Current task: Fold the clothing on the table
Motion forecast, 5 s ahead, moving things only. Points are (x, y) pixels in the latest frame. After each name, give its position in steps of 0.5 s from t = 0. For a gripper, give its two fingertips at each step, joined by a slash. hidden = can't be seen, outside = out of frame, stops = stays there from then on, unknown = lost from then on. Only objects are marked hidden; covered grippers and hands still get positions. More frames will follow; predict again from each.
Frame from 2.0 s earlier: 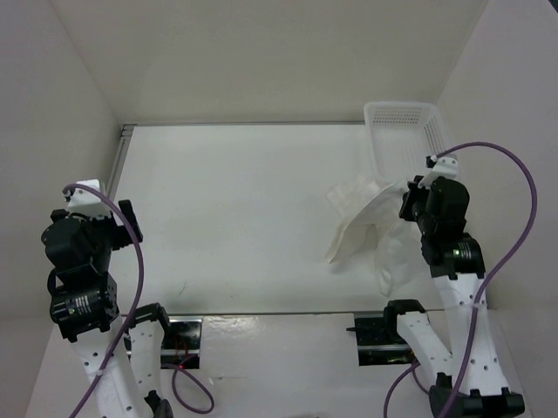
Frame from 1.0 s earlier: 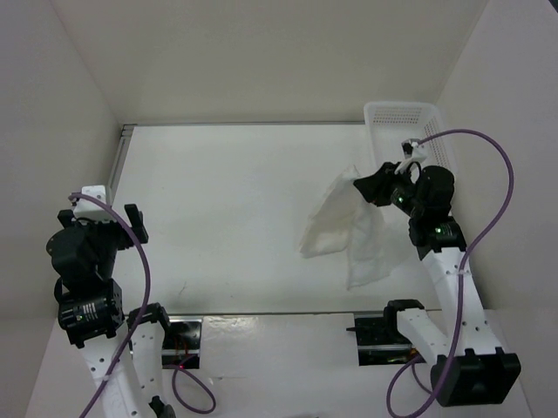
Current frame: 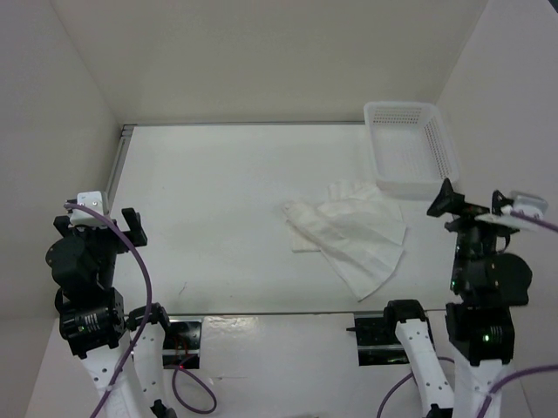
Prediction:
robot's left gripper: (97, 217)/(137, 212) (102, 215)/(142, 212) (104, 213)/(144, 211) (104, 214)/(144, 211) (105, 213)/(144, 210) (111, 207)/(147, 204) (107, 201)/(143, 198) (106, 200)/(143, 197) (101, 201)/(139, 198) (108, 210)/(146, 208) (108, 213)/(145, 210)
robot's right gripper: (449, 176)/(495, 187) (483, 181)/(530, 202) (433, 85)/(475, 96) (366, 87)/(402, 90) (311, 105)/(344, 99) (307, 129)/(334, 113) (319, 181)/(340, 160) (359, 196)/(387, 179) (410, 205)/(449, 204) (401, 195)/(436, 194) (398, 182)/(431, 180)

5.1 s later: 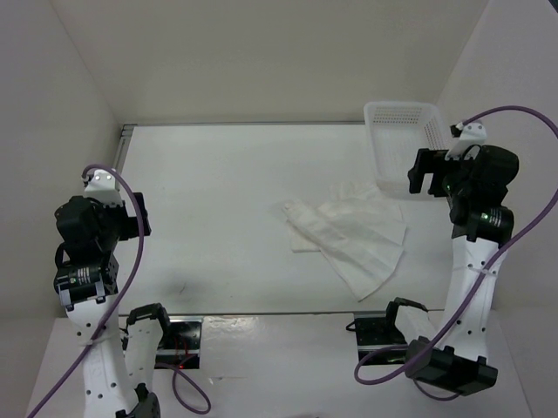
robot's left gripper: (108, 213)/(145, 210) (108, 213)/(145, 211) (108, 213)/(146, 211) (109, 213)/(146, 211) (109, 212)/(146, 211) (115, 210)/(152, 210) (116, 210)/(152, 210) (108, 212)/(144, 209) (23, 224)/(66, 216) (36, 223)/(79, 217) (110, 212)/(147, 214)
robot's right gripper: (411, 172)/(447, 171) (467, 138)/(518, 148) (519, 164)/outside (443, 188)/(486, 200) (393, 200)/(426, 198) (405, 201)/(440, 204) (420, 191)/(460, 198) (403, 191)/(437, 196) (400, 188)/(432, 192) (404, 186)/(437, 187) (392, 197)/(419, 196)

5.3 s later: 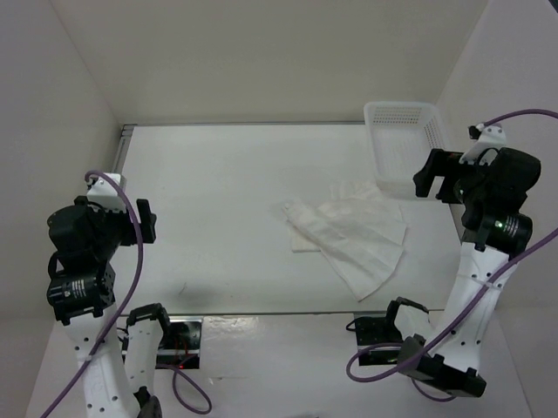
robot's right gripper: (417, 175)/(453, 178) (476, 176)/(527, 195) (427, 173)/(468, 182) (465, 195)/(515, 206) (464, 198)/(511, 211) (465, 210)/(513, 224) (462, 187)/(504, 198) (488, 116)/(535, 124) (396, 119)/(432, 114) (332, 140)/(362, 126) (303, 148)/(331, 130)

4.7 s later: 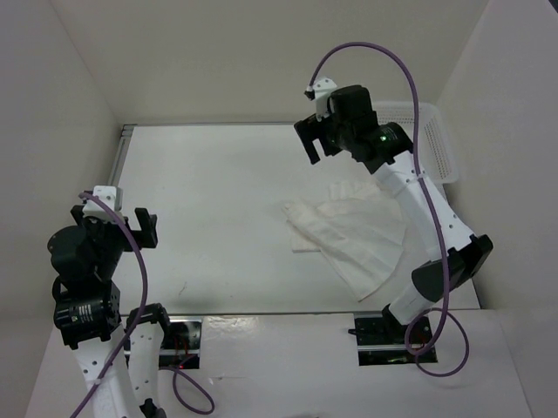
white pleated skirt: (353, 233) (353, 233) (353, 233) (353, 233) (353, 233) (353, 233) (353, 233) (353, 233) (353, 233) (312, 215) (262, 192)
robot's left gripper: (117, 212)/(155, 214) (116, 212)/(154, 213) (123, 209)/(159, 210) (122, 209)/(157, 208) (120, 209)/(156, 208) (122, 209)/(157, 208) (123, 209)/(157, 208) (122, 210)/(157, 207) (122, 210)/(157, 207) (123, 209)/(158, 208) (134, 207)/(166, 208)
robot's right gripper: (309, 148)/(337, 131) (299, 147)/(327, 128) (387, 158)/(424, 148) (416, 177)/(457, 178) (406, 188)/(444, 188) (354, 197)/(380, 188) (294, 240)/(309, 217) (296, 237)/(311, 213) (299, 227)/(303, 221) (304, 212)/(304, 212) (258, 144)/(258, 144)

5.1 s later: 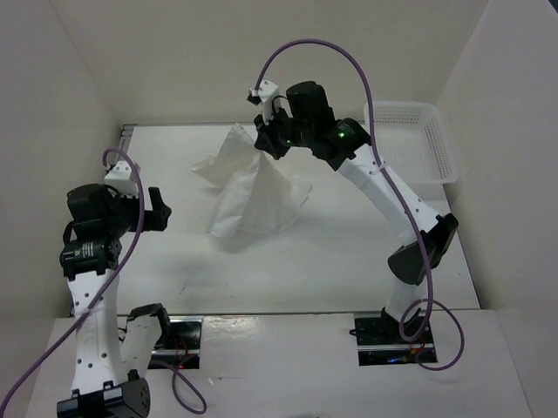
white pleated skirt: (251, 187) (257, 199) (262, 201) (262, 202) (264, 199) (272, 190) (278, 180) (258, 168) (255, 183) (264, 211) (265, 203)
robot's left gripper: (138, 207)/(170, 209) (175, 218)/(197, 220) (176, 210)/(197, 226) (195, 207)/(211, 231) (208, 211)/(221, 233) (214, 221)/(214, 221) (205, 157)/(205, 157) (197, 122)/(197, 122) (181, 154)/(181, 154) (194, 182)/(194, 182) (211, 147)/(211, 147)
robot's right gripper: (255, 145)/(255, 145) (254, 158)/(254, 158) (252, 160)/(252, 160) (251, 158)/(251, 158) (251, 157)/(251, 157) (259, 151)/(259, 151) (305, 136)/(305, 136) (312, 133)/(312, 133) (312, 141)/(312, 141) (309, 161)/(309, 161) (316, 160)/(316, 160)

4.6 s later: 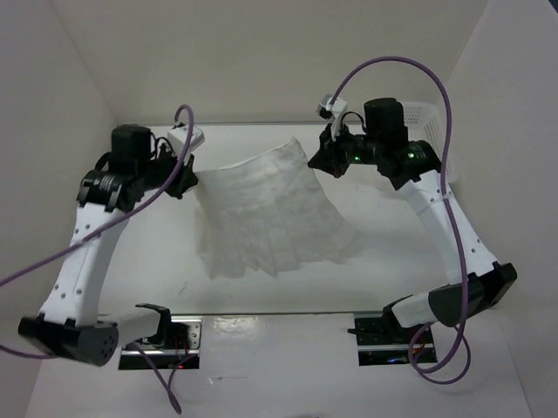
white pleated skirt: (266, 217) (264, 199) (270, 197) (275, 196) (281, 194) stops
robot's left gripper: (197, 180)/(197, 180) (210, 137)/(214, 139) (186, 105)/(212, 116) (174, 167)/(197, 173) (154, 201)/(184, 211) (146, 205)/(177, 214) (141, 204)/(173, 214) stops
robot's right gripper: (309, 163)/(309, 163) (320, 157)/(320, 157) (326, 136)/(353, 124) (319, 159)/(344, 147) (325, 202)/(350, 188) (387, 180)/(420, 184) (400, 183)/(433, 190) (387, 182)/(417, 187) (408, 165)/(444, 170) (507, 152)/outside (547, 188)/outside

